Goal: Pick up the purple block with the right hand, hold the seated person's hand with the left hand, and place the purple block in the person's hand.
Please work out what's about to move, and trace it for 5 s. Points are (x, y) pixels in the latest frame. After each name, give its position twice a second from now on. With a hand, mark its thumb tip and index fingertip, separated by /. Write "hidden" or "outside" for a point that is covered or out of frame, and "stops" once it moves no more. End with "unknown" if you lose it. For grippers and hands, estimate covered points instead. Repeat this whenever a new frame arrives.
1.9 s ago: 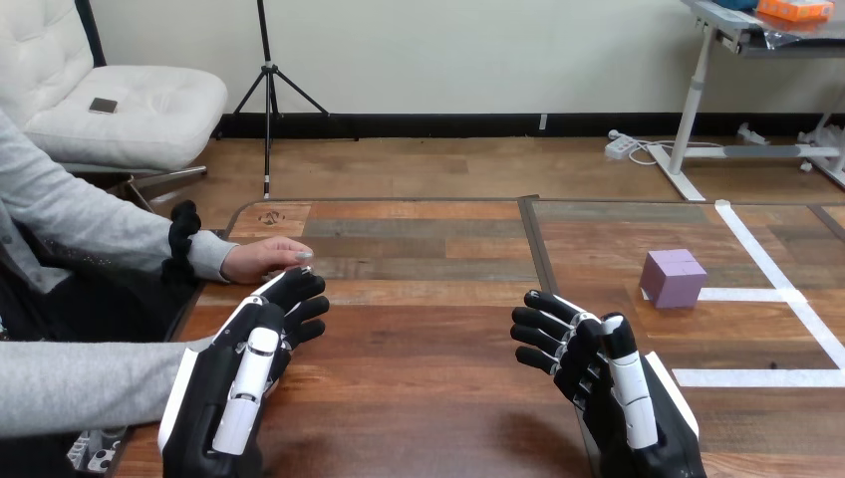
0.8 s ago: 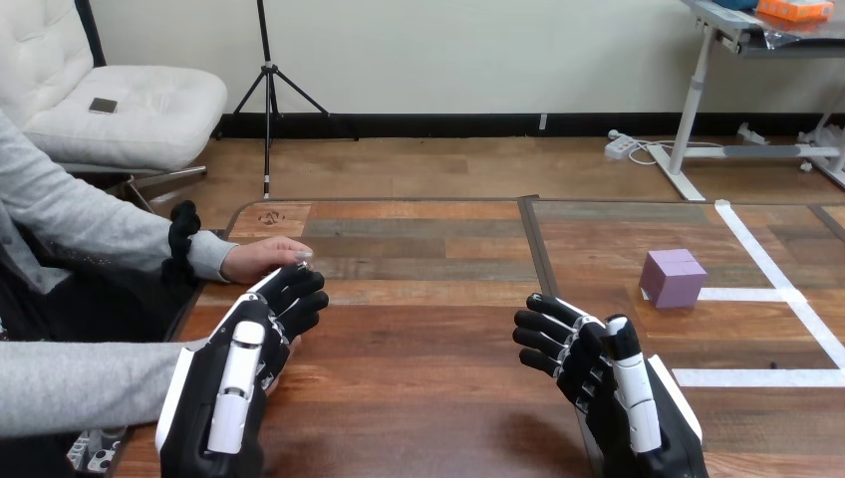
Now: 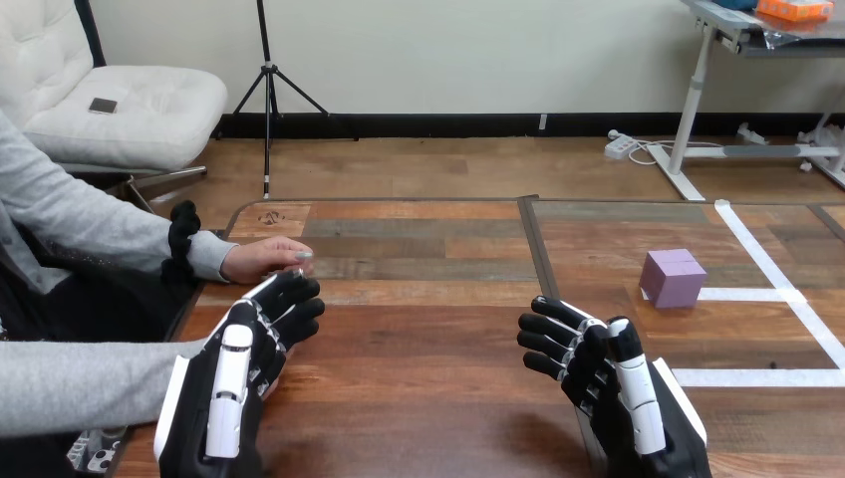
left robot hand: (243, 308)/(301, 272) (246, 313)/(308, 280) (251, 313)/(312, 283) (250, 310)/(310, 281) (248, 309)/(308, 281) (250, 309)/(310, 282) (256, 310)/(313, 283) (262, 311)/(317, 286) (263, 311)/(317, 287) (269, 312)/(322, 290) (272, 310)/(326, 290)
right robot hand: (619, 322)/(535, 304) (629, 309)/(548, 288) (652, 264)/(570, 246) (673, 218)/(589, 207) (683, 184)/(606, 180) (694, 156)/(627, 160) (702, 140)/(648, 153) (703, 134)/(665, 151) (705, 128)/(683, 148) (702, 123)/(694, 157) (696, 124)/(699, 161)

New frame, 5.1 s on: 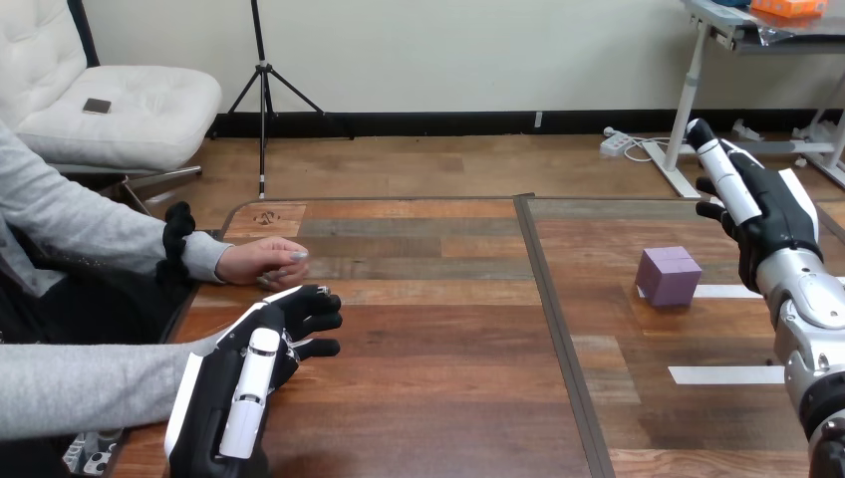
purple block: (671, 277) (671, 277) (671, 277) (671, 277) (671, 277) (671, 277) (671, 277) (671, 277) (671, 277) (660, 275) (650, 275)
left robot hand: (272, 309)/(326, 290) (275, 310)/(327, 292) (277, 311)/(329, 293) (291, 320)/(337, 299) (313, 334)/(348, 308) (329, 346)/(355, 316) (331, 350)/(357, 320) (334, 353)/(357, 321) (337, 356)/(358, 322) (330, 353)/(351, 320) (326, 353)/(349, 321)
right robot hand: (695, 124)/(700, 161) (687, 137)/(700, 169) (652, 178)/(694, 184) (633, 224)/(697, 202) (626, 273)/(706, 223) (627, 295)/(711, 233) (627, 299)/(710, 236) (626, 295)/(705, 234) (625, 288)/(701, 229) (614, 290)/(686, 238) (608, 283)/(673, 238)

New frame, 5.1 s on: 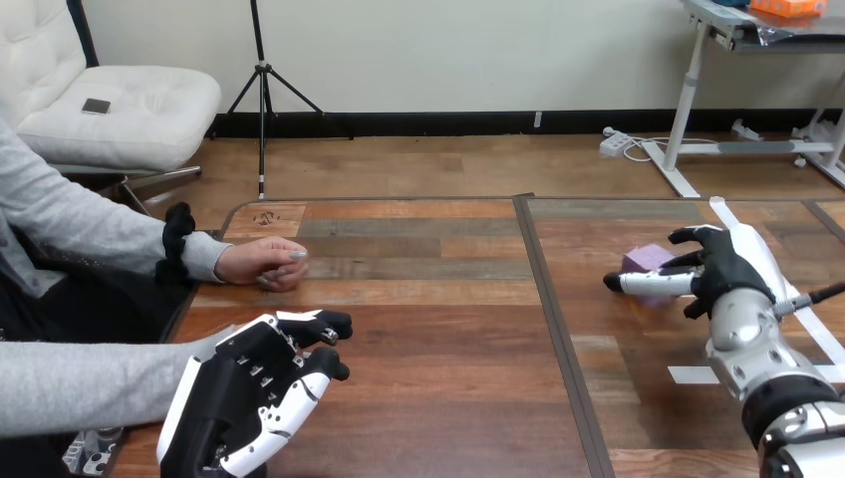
left robot hand: (326, 353)/(349, 321) (324, 352)/(346, 320) (322, 352)/(344, 320) (319, 350)/(341, 321) (315, 349)/(338, 322) (317, 348)/(338, 326) (319, 346)/(340, 330) (321, 346)/(341, 331) (324, 347)/(342, 334) stops
right robot hand: (607, 281)/(671, 238) (603, 287)/(660, 242) (600, 297)/(650, 253) (596, 307)/(643, 268) (592, 318)/(635, 283) (586, 322)/(624, 291) (579, 295)/(609, 269) (575, 255)/(604, 234) (575, 218)/(608, 201) (578, 180)/(613, 166) (594, 156)/(627, 141)

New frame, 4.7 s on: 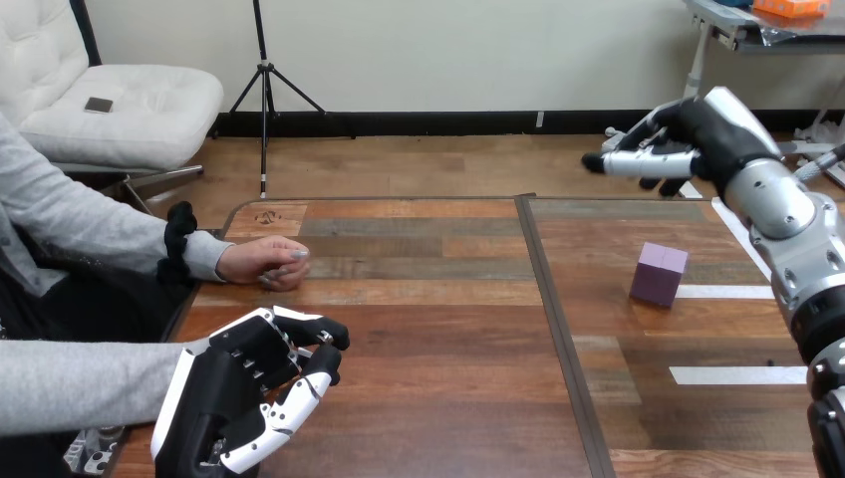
left robot hand: (329, 350)/(345, 338) (330, 350)/(346, 339) (328, 350)/(344, 339) (326, 350)/(343, 340) (323, 350)/(342, 341) (316, 349)/(337, 341) (312, 351)/(335, 344) (313, 353)/(336, 347) (311, 353)/(337, 347) (308, 351)/(338, 347) (305, 350)/(338, 348)
right robot hand: (586, 161)/(615, 149) (599, 153)/(635, 135) (603, 170)/(652, 136) (604, 183)/(664, 136) (597, 195)/(664, 135) (582, 217)/(655, 139) (567, 237)/(639, 153) (553, 247)/(625, 175) (549, 249)/(622, 191) (550, 247)/(623, 199) (551, 247)/(625, 206)

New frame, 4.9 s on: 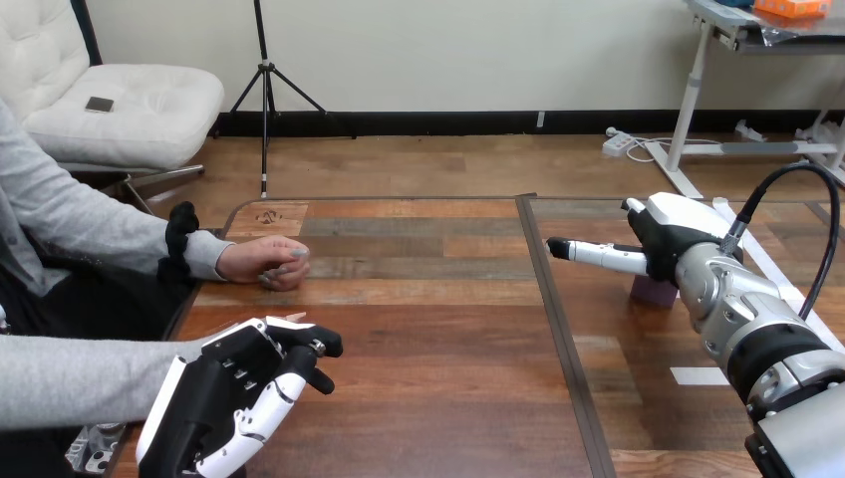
purple block: (657, 275) (657, 275) (657, 275) (654, 276) (661, 284) (656, 295) (649, 301) (641, 297) (637, 293) (631, 290) (625, 292)
left robot hand: (305, 350)/(338, 347) (303, 350)/(337, 349) (301, 350)/(337, 350) (291, 345)/(333, 349) (287, 342)/(332, 346) (280, 339)/(331, 344) (269, 336)/(323, 341) stops
right robot hand: (551, 246)/(625, 205) (554, 253)/(628, 210) (557, 260)/(632, 215) (564, 268)/(634, 244) (573, 253)/(642, 240) (575, 243)/(642, 236) (570, 240)/(634, 235) (564, 241)/(623, 236) (560, 243)/(616, 237) (557, 243)/(612, 238) (554, 240)/(608, 237)

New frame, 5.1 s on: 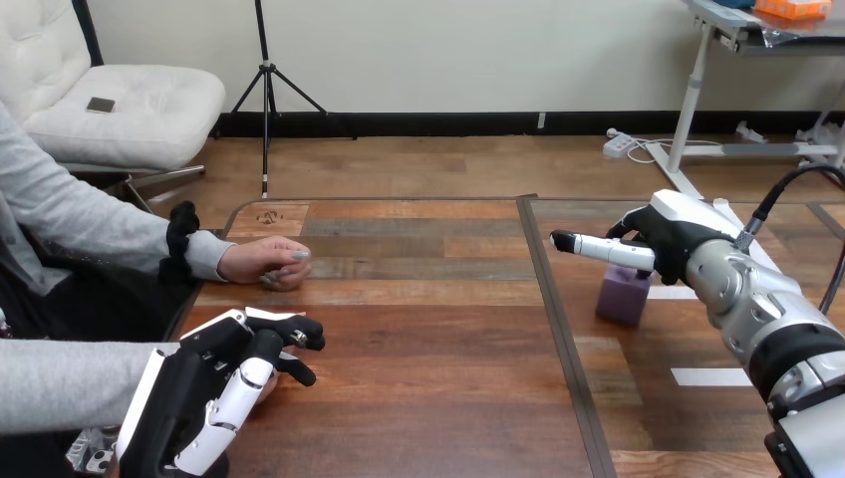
purple block: (623, 293) (633, 301) stops
right robot hand: (553, 239)/(607, 236) (557, 244)/(616, 236) (560, 249)/(622, 241) (561, 242)/(619, 250) (561, 215)/(615, 211) (563, 184)/(613, 170) (567, 155)/(613, 142) (572, 127)/(613, 114) (585, 108)/(636, 67) (601, 137)/(663, 90) (606, 176)/(678, 122)

